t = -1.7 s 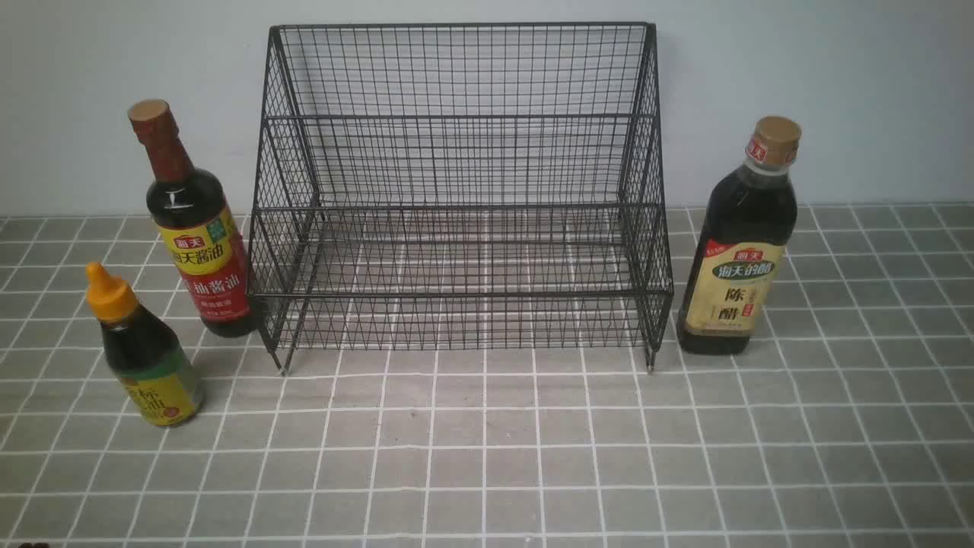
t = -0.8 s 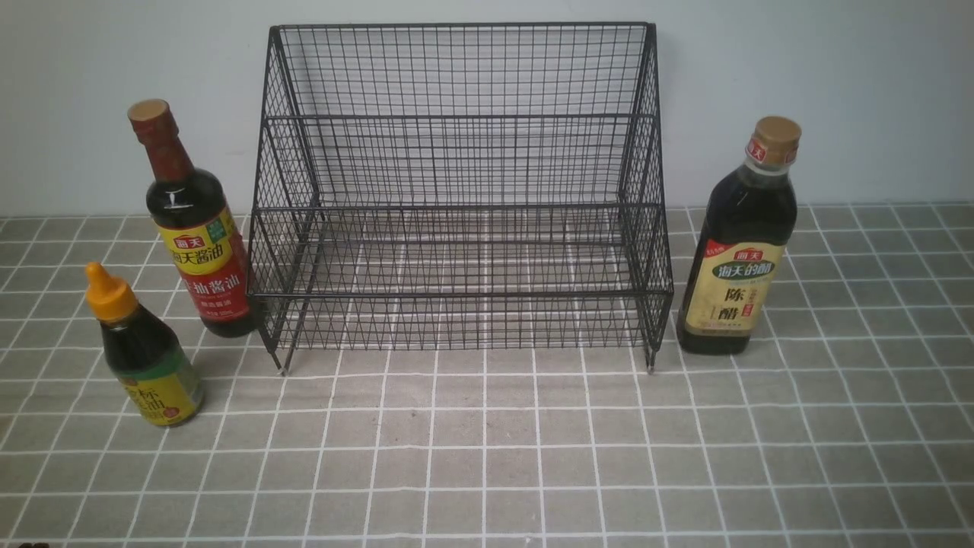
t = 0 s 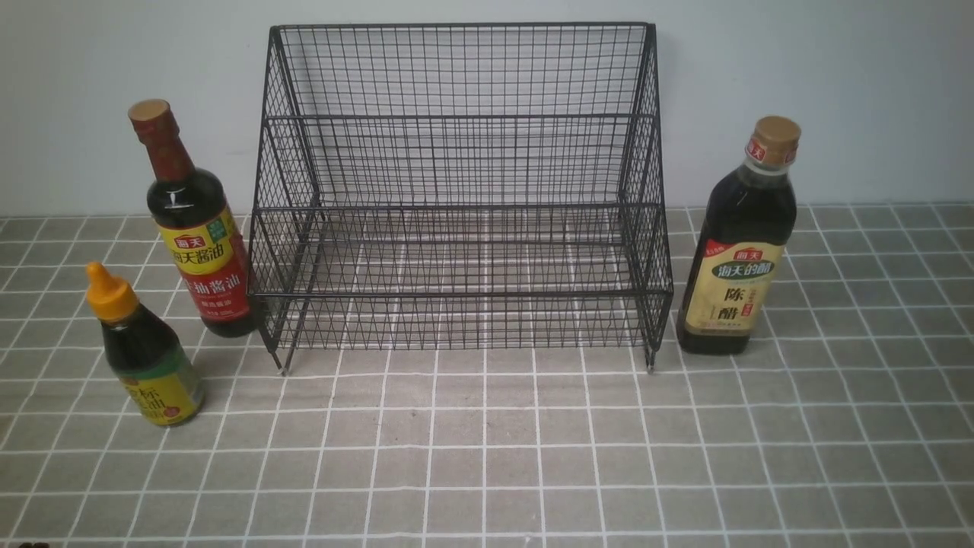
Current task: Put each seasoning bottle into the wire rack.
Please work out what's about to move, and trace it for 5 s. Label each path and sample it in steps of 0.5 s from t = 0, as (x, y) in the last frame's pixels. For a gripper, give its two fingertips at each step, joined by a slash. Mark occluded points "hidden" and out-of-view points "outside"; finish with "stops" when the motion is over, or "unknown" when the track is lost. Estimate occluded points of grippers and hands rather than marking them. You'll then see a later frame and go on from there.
dark vinegar bottle with beige label: (740, 244) (740, 244) (738, 244) (750, 231) (797, 180) (709, 166) (621, 153) (587, 156) stops
robot's right gripper: outside (854, 104)/(911, 87) (720, 135)/(800, 114) (728, 167)/(770, 157) (825, 25)/(880, 9) outside outside (561, 72)/(599, 63) (587, 4)/outside outside outside

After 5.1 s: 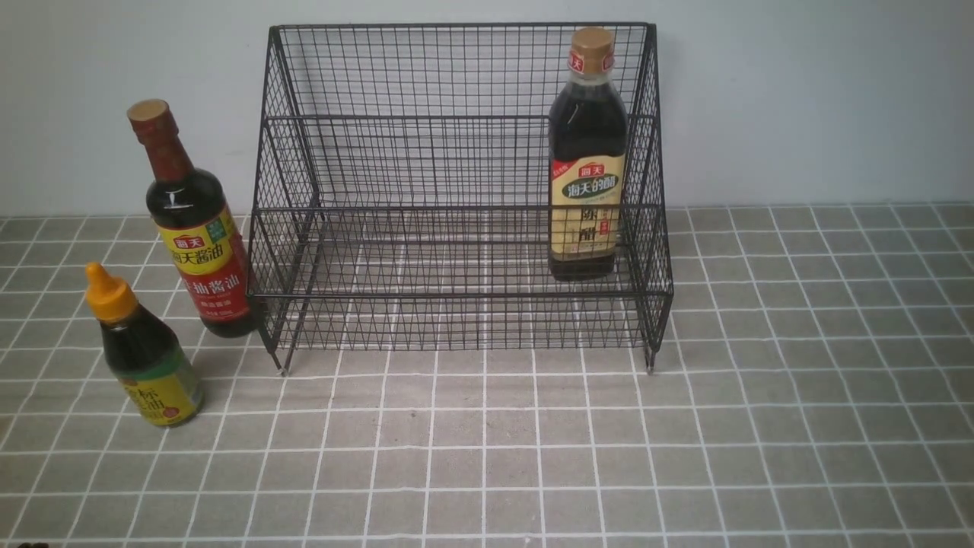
small sauce bottle with orange cap: (146, 352) (146, 352) (146, 352) (146, 352) (146, 352) (146, 352) (146, 352) (146, 352) (146, 352) (142, 346) (118, 261)
robot's left gripper: outside outside outside outside outside outside outside outside (36, 285)/(122, 272) (94, 299)/(134, 295) (51, 238)/(99, 238)

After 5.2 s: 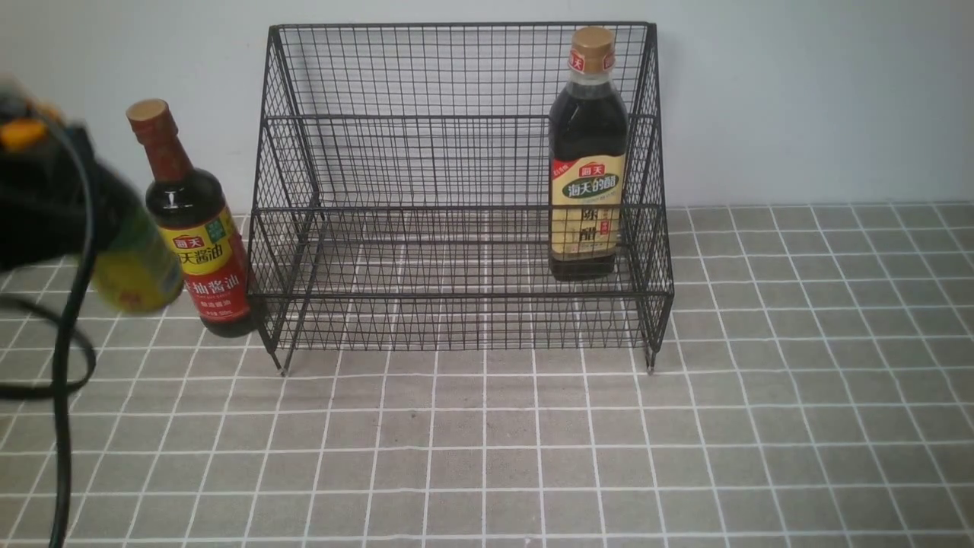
small sauce bottle with orange cap: (107, 219) (261, 208) (326, 229) (329, 255) stops
soy sauce bottle with red and yellow label: (196, 228) (196, 228) (196, 228) (196, 228) (196, 228) (196, 228) (196, 228) (196, 228) (154, 216) (180, 107) (225, 52)
robot's left gripper: (27, 129)/(81, 132) (269, 89)/(309, 99) (324, 181)/(357, 189) (301, 216)/(350, 225) (221, 136)/(271, 142) (64, 48)/(67, 48) (95, 56)/(177, 65) (147, 129)/(204, 130) (128, 103)/(163, 106) outside outside

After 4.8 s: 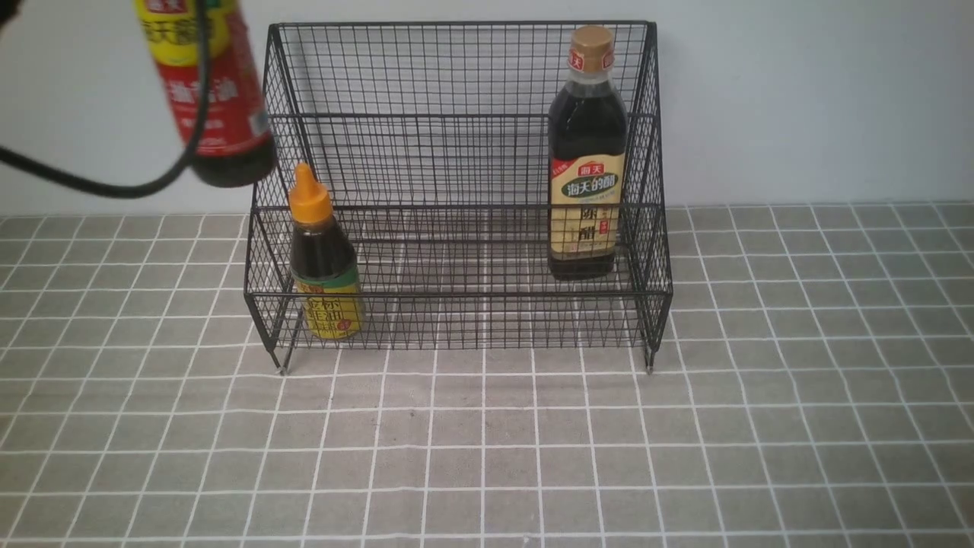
soy sauce bottle with red and yellow label: (196, 41) (268, 68) (278, 72) (285, 114) (292, 151) (301, 163) (317, 166) (332, 167) stops
robot's left gripper: outside outside outside outside (282, 62)/(313, 63) (262, 55)/(320, 57) outside (50, 48)/(59, 48) outside outside outside

